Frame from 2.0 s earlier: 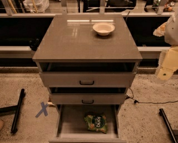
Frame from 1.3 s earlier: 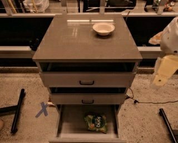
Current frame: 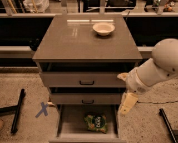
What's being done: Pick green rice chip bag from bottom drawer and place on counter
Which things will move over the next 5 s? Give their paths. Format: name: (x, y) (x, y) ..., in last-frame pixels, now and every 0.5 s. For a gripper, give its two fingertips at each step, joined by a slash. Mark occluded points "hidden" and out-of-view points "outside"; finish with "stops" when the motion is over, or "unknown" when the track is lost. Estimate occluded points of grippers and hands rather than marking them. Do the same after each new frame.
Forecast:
robot gripper: (118, 77)/(120, 115) (113, 89)/(113, 126) (106, 101)/(105, 135) (105, 103)/(105, 136) (105, 103)/(105, 136) (103, 103)/(103, 134) (101, 104)/(100, 132) (100, 106)/(100, 133) (101, 109)/(101, 135) (102, 112)/(102, 138) (104, 114)/(103, 139)

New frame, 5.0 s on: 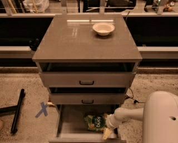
green rice chip bag: (96, 122) (96, 122) (96, 122) (96, 122) (96, 122) (96, 122) (96, 121) (100, 118) (103, 117) (105, 117) (106, 116)
robot gripper: (104, 114)/(103, 139) (105, 114)/(103, 138) (102, 111)/(101, 134) (99, 110)/(98, 131) (98, 111)/(98, 130) (98, 113)/(98, 129) (98, 114)/(98, 128) (102, 112)/(101, 122) (106, 112)/(105, 121) (109, 113)/(107, 122) (109, 112)/(107, 122)

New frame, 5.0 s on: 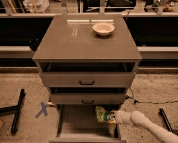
green rice chip bag: (106, 116) (108, 110) (109, 103) (110, 102) (113, 96) (117, 88) (118, 86) (120, 68) (118, 59) (112, 49) (104, 39)
robot gripper: (109, 112)/(107, 122) (111, 107)/(110, 117) (113, 99)/(112, 109) (114, 98)/(113, 108) (118, 93)/(117, 104) (122, 84)/(120, 97) (124, 83)/(122, 96) (126, 65)/(123, 78) (126, 56)/(122, 70) (120, 45)/(116, 59) (111, 34)/(108, 48)

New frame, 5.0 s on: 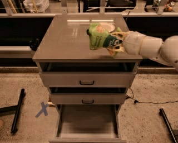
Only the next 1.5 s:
green rice chip bag: (104, 39) (94, 34) (86, 28) (85, 36)
robot gripper: (111, 34)/(108, 48) (101, 28)/(98, 42) (92, 23)/(90, 37) (91, 11)/(88, 44)

